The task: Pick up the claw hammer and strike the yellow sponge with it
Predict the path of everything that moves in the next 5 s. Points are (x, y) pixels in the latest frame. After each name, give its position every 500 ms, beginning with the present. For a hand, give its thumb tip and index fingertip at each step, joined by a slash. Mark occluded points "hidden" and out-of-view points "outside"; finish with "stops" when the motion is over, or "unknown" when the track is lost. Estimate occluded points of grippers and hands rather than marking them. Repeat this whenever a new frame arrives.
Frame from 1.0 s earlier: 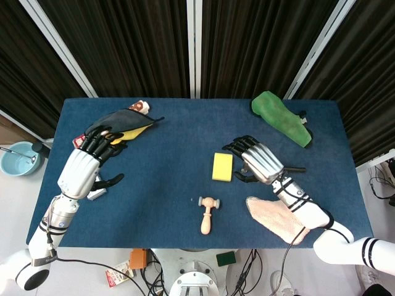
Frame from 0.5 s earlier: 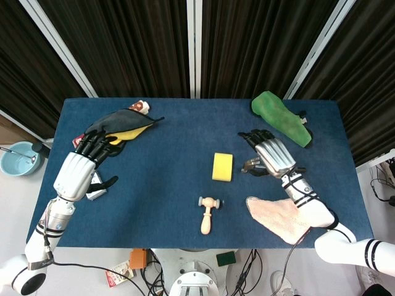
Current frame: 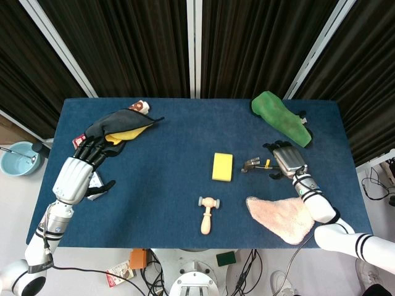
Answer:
claw hammer with black handle: (273, 167) (273, 167) (273, 167) (273, 161) (275, 158) (275, 160) (268, 159) (256, 160) (252, 159) stops
left robot hand: (114, 182)/(116, 153) (111, 183)/(114, 154) (109, 183)/(112, 154) (109, 183)/(111, 154) (108, 184)/(109, 155) (107, 185)/(108, 156) (106, 186)/(107, 157) stops
right robot hand: (270, 175)/(264, 146) (262, 173)/(260, 158) (263, 170)/(261, 161) (263, 167)/(260, 161) (264, 165)/(260, 159) (262, 163)/(259, 157) (254, 163)/(250, 157) (242, 163)/(237, 157) (238, 163)/(234, 156) stops

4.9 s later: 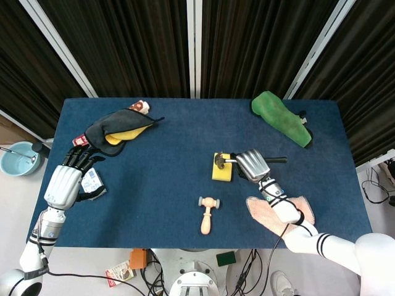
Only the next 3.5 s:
claw hammer with black handle: (250, 160) (250, 159) (250, 159) (253, 154) (249, 153) (249, 158) (260, 155) (271, 155)
right robot hand: (237, 164)/(231, 158) (237, 163)/(231, 157) (236, 163)/(230, 156) (239, 157)/(235, 150) (235, 156)/(230, 149) (236, 163)/(230, 156) (247, 158)/(242, 151) (257, 159)/(252, 151)

